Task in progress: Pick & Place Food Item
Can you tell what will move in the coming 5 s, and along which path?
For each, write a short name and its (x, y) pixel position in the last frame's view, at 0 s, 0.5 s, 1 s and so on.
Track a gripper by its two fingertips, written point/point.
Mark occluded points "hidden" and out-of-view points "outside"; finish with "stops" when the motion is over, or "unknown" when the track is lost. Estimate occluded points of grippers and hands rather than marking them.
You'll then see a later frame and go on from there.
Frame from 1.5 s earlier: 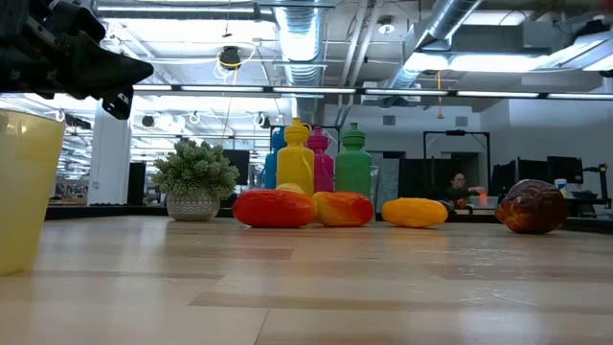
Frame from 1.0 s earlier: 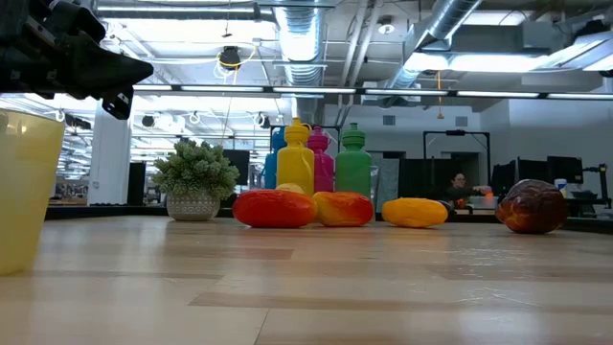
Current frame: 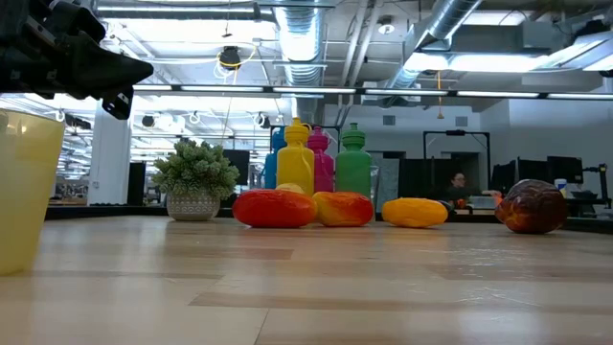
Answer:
dark brown round pastry: (532, 206) (532, 206) (532, 206) (532, 206) (532, 206) (532, 206) (532, 206) (535, 207) (520, 196) (494, 177) hidden
robot's right gripper: outside outside outside (384, 4)/(397, 60) (460, 163)/(488, 167) (498, 171)/(516, 162) (510, 189)/(525, 171) (544, 212)/(558, 195) (552, 206)/(558, 197) (471, 114)/(478, 123) outside

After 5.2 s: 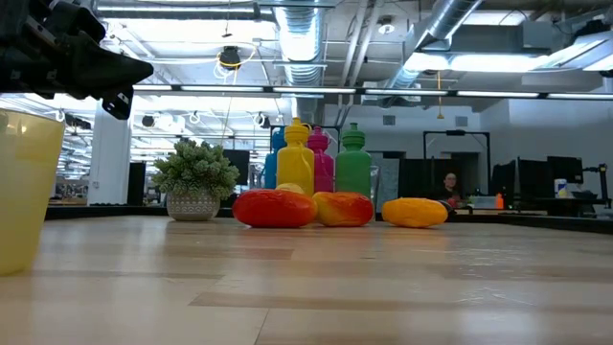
robot's right gripper: outside outside outside outside outside outside outside outside outside/(481, 9) (401, 155)/(424, 157) (401, 199)/(420, 194)

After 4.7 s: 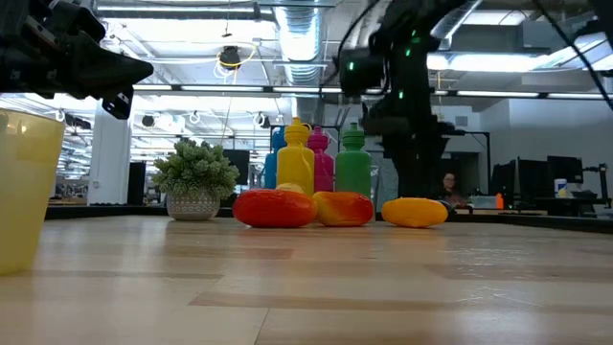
robot's right gripper: (408, 190)/(427, 185) (398, 201)/(418, 198) (412, 225)/(437, 219) (426, 226)/(437, 223) (418, 152)/(431, 164) outside outside outside outside outside outside

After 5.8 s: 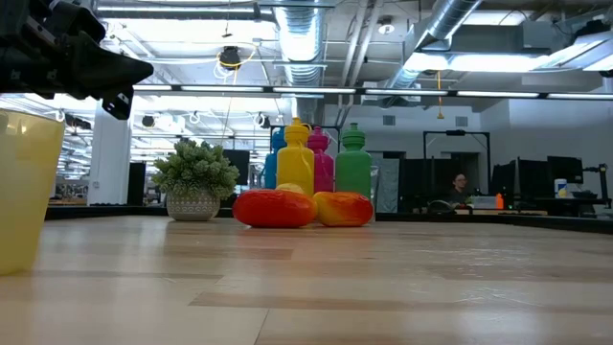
red mango: (275, 208) (275, 208) (275, 208) (275, 208) (275, 208) (275, 208) (275, 208) (275, 208) (276, 177) (278, 99) (281, 21)
red and yellow mango: (342, 209) (342, 209) (342, 209) (342, 209) (342, 209) (342, 209) (342, 209) (342, 209) (345, 209) (353, 209) (360, 209)
robot's right gripper: outside outside outside outside outside outside outside (340, 41)/(346, 63) (282, 191)/(292, 185) (292, 234)/(299, 226) (307, 67)/(302, 97)

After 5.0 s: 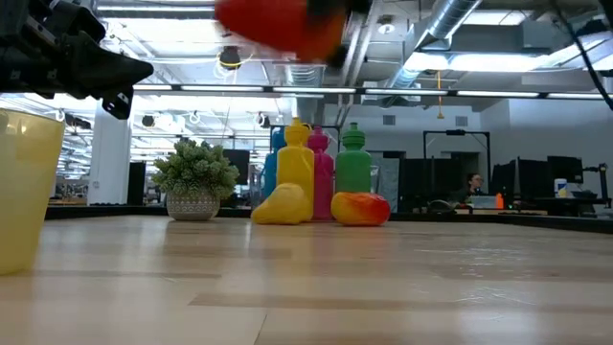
robot's right gripper: (307, 67)/(302, 97) outside outside outside outside outside outside outside (460, 9)/(498, 44) (345, 146)/(386, 158) (336, 189)/(377, 197)

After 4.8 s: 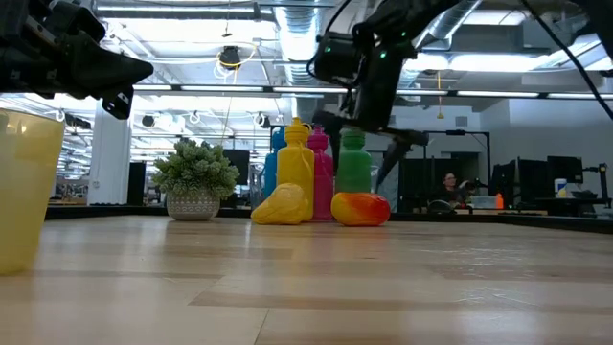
red and yellow mango: (360, 209) (361, 208) (403, 210) (415, 210) (431, 211) (444, 187) (442, 149) hidden hidden hidden hidden
robot's right gripper: (341, 179)/(382, 187) (342, 198)/(381, 205) (388, 193)/(425, 189) (387, 148)/(415, 150) (421, 201)/(415, 196) (444, 235)/(435, 229) (406, 24)/(399, 65) outside outside outside outside

